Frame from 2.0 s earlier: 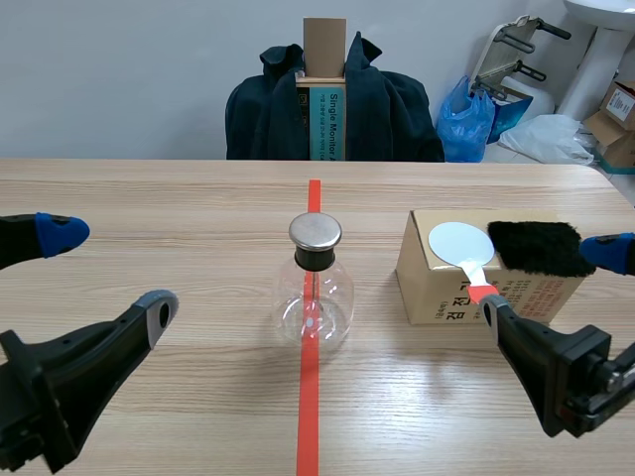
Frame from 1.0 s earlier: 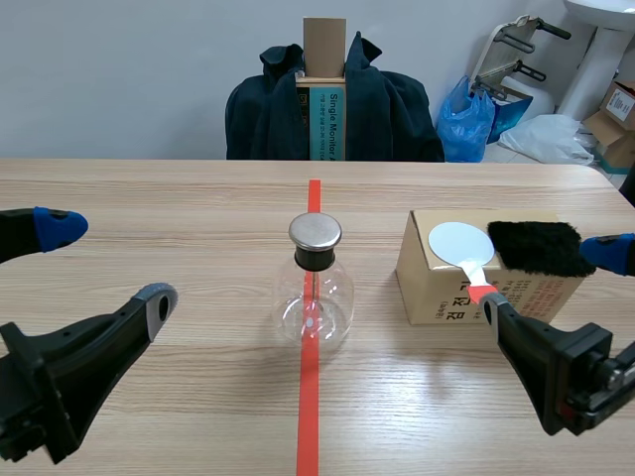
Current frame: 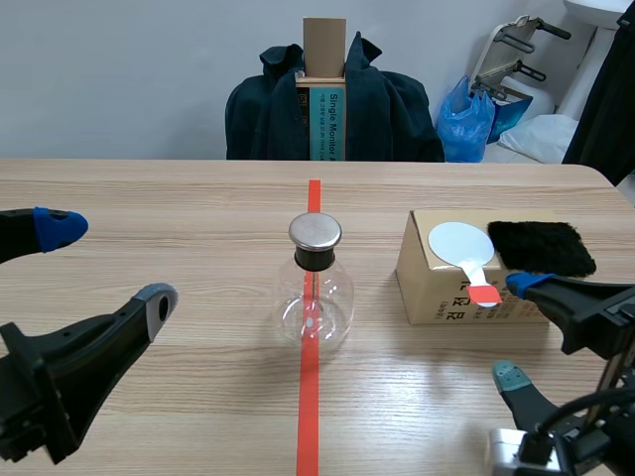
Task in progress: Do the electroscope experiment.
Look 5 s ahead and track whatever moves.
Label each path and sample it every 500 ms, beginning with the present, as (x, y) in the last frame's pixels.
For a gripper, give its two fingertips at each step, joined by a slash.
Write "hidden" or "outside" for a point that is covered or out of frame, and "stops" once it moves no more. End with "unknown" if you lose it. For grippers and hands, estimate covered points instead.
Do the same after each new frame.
white round paddle with red-taped handle: (466, 257) (466, 257) (466, 257) (466, 256) (468, 254) (491, 220) (565, 121) hidden hidden hidden (434, 54)
robot's left gripper: (79, 230)/(161, 286) (79, 230)/(161, 286) (79, 230)/(161, 286) (79, 230)/(161, 286) (79, 230)/(161, 286) (79, 230)/(161, 286) (99, 274)/(133, 311) (107, 274)/(107, 274) (208, 304)/(208, 304) (246, 315)/(246, 315) (267, 318)/(267, 318)
robot's right gripper: (497, 360)/(517, 281) (460, 315)/(484, 243) (468, 312)/(489, 242) (469, 300)/(480, 258) (474, 280)/(474, 279) (496, 260)/(496, 259) (625, 96)/(627, 94) outside outside outside (438, 92)/(439, 90)

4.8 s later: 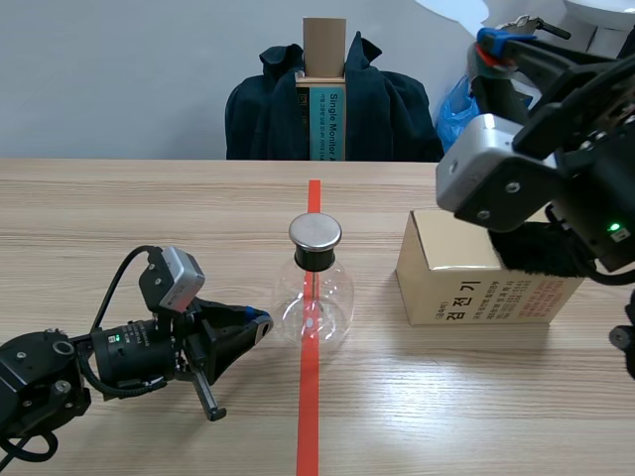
white round paddle with red-taped handle: (460, 10) (394, 120) (356, 185) (350, 192) (343, 198) (332, 210) (320, 221) (358, 204) (368, 200) (371, 199) (349, 209)
robot's right gripper: (485, 39)/(487, 36) (389, 184)/(390, 182) (381, 208)/(381, 206) (385, 213)/(386, 211) (369, 222)/(369, 221) (349, 239)/(350, 237) (349, 247)/(349, 246) (382, 225)/(383, 224) (410, 214)/(410, 213) (386, 223)/(386, 222) (357, 241)/(358, 239)

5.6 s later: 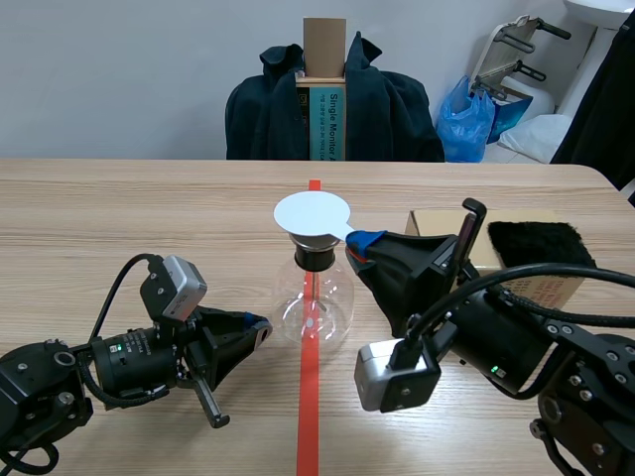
white round paddle with red-taped handle: (321, 221) (363, 202) (425, 184) hidden hidden hidden hidden (567, 227) (569, 256) (557, 269) (556, 272)
robot's left gripper: (265, 326)/(265, 326) (265, 326)/(265, 326) (265, 326)/(265, 326) (262, 326)/(262, 326) (214, 337)/(214, 337) (106, 309)/(116, 426) (108, 310)/(120, 425) (109, 310)/(120, 425) (109, 310)/(121, 425) (115, 317)/(131, 428) (114, 316)/(131, 427)
robot's right gripper: (353, 245)/(353, 243) (384, 224)/(384, 223) (436, 203)/(437, 201) (604, 30)/(606, 27) outside outside outside (582, 247)/(583, 246) (566, 289)/(567, 288) (559, 297)/(560, 295) (563, 301)/(564, 300)

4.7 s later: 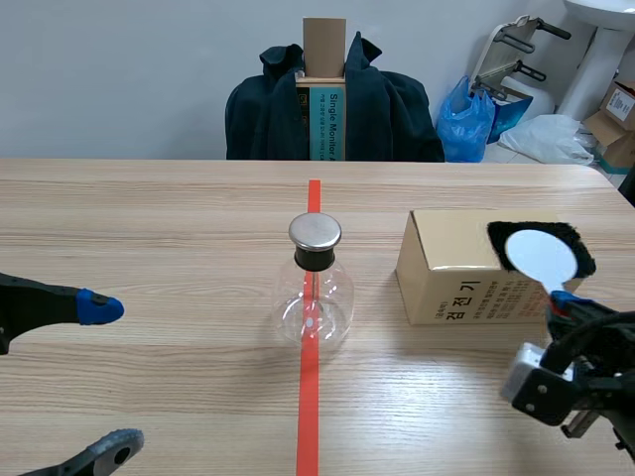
white round paddle with red-taped handle: (548, 270) (562, 273) (544, 263) (570, 266) (548, 263) (577, 264) (534, 259) (612, 142) hidden hidden hidden
robot's left gripper: (114, 316)/(132, 427) (114, 316)/(131, 427) (113, 314)/(132, 423) (111, 309)/(133, 417) (109, 304)/(133, 408) (109, 303)/(133, 407) (109, 303)/(133, 407) (121, 343)/(123, 350) (136, 298)/(136, 298) (236, 306)/(236, 306) (260, 306)/(260, 306)
robot's right gripper: (552, 299)/(553, 297) (572, 305)/(573, 304) (548, 293)/(548, 291) (572, 297)/(573, 296) (555, 293)/(555, 291) (578, 292)/(579, 291) (541, 287)/(542, 286) (632, 159)/(633, 158) outside outside outside

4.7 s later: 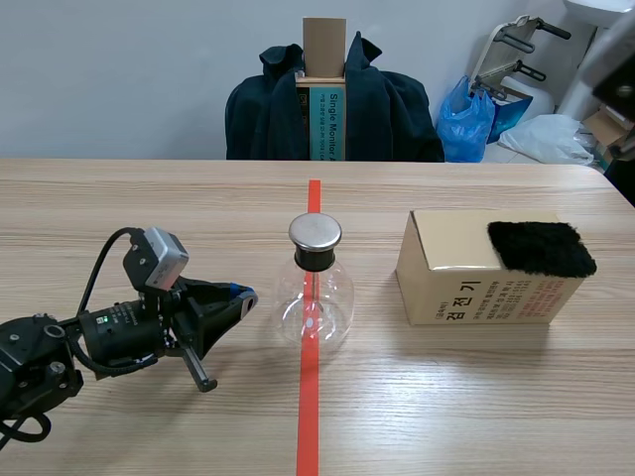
white round paddle with red-taped handle: hidden (387, 90) (379, 154) (373, 203) (356, 213) (336, 218) (354, 214) (372, 210) (386, 207) (384, 212) (351, 223)
robot's left gripper: (251, 297)/(251, 297) (262, 310)/(262, 310) stops
robot's right gripper: outside (457, 9)/(459, 7) (384, 199)/(385, 198) (390, 223)/(391, 222) (372, 233)/(373, 232) (348, 244)/(349, 243) (342, 248)/(342, 247) (360, 239)/(360, 238) (404, 222)/(405, 220) (397, 235)/(398, 234) (361, 251)/(361, 250)

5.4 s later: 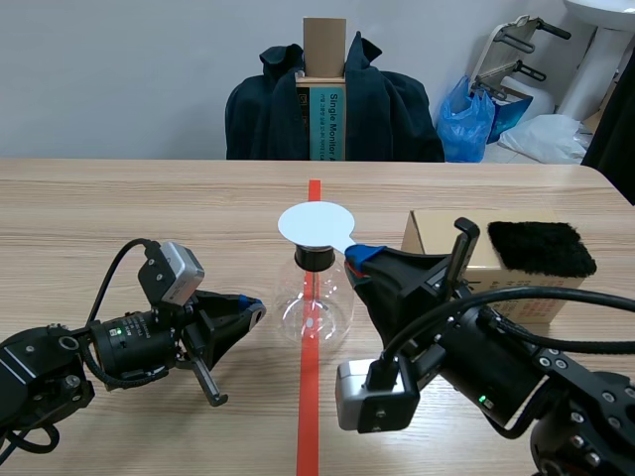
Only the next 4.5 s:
white round paddle with red-taped handle: (325, 232) (336, 228) (336, 228) (336, 229) (333, 230) (324, 234) (324, 234) (324, 234) (334, 229) (386, 212)
robot's right gripper: (351, 258)/(351, 257) (360, 252)/(360, 251) (404, 233)/(405, 232) (402, 234)/(402, 232) (354, 257)/(354, 255) (350, 260)/(350, 258) (350, 260)/(350, 258) (350, 260)/(350, 258) (355, 256)/(355, 255) (400, 234)/(400, 233)

